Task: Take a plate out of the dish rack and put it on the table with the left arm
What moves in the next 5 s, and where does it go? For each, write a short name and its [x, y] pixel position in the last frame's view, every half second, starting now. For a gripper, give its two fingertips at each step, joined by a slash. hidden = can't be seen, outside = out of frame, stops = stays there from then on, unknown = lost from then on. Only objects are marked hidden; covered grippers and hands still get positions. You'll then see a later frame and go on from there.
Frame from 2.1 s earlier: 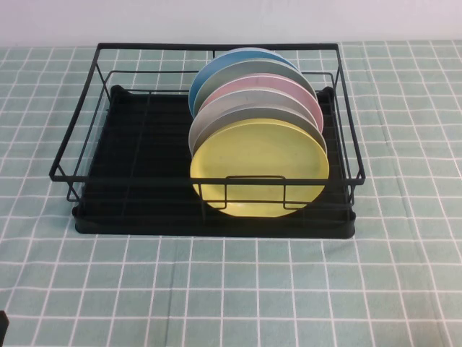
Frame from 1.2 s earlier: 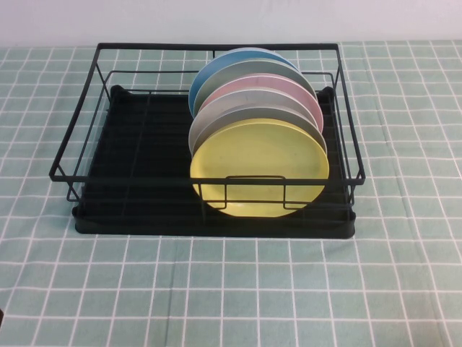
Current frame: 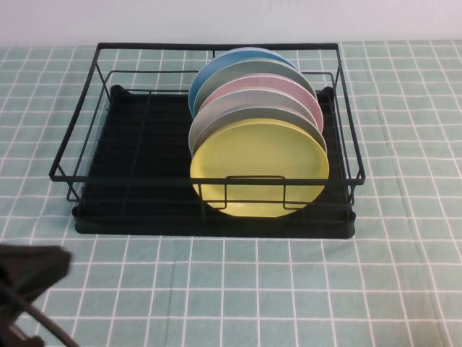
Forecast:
yellow plate: [259, 168] [259, 168] [259, 168] [259, 168] [259, 168] [255, 175] [257, 177] [258, 178] [250, 176] [250, 156] [249, 96]
robot's left gripper: [61, 262]/[61, 262] [200, 151]/[204, 157] [238, 101]/[252, 126] [240, 105]/[252, 131] [243, 112]/[253, 136] [240, 88]/[249, 116] [247, 123]/[251, 151] [253, 123]/[257, 152] [252, 143]/[255, 170] [243, 122]/[246, 129] [222, 36]/[228, 43]

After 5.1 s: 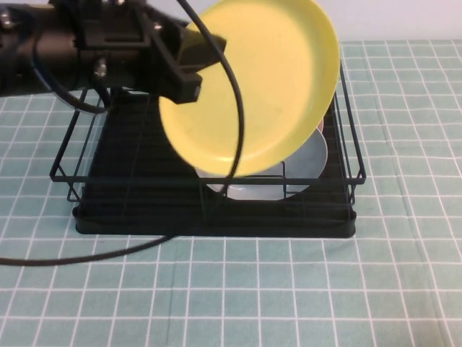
yellow plate: [249, 84] [235, 165] [209, 258] [202, 303] [208, 302] [210, 300] stops
robot's left gripper: [212, 46]/[218, 51] [180, 100]/[184, 98] [170, 277]/[174, 276] [149, 306]/[153, 304] [170, 287]/[184, 279] [153, 266]/[169, 259] [121, 250]/[124, 251] [81, 258]/[82, 258] [96, 302]/[96, 302] [15, 248]/[15, 249] outside

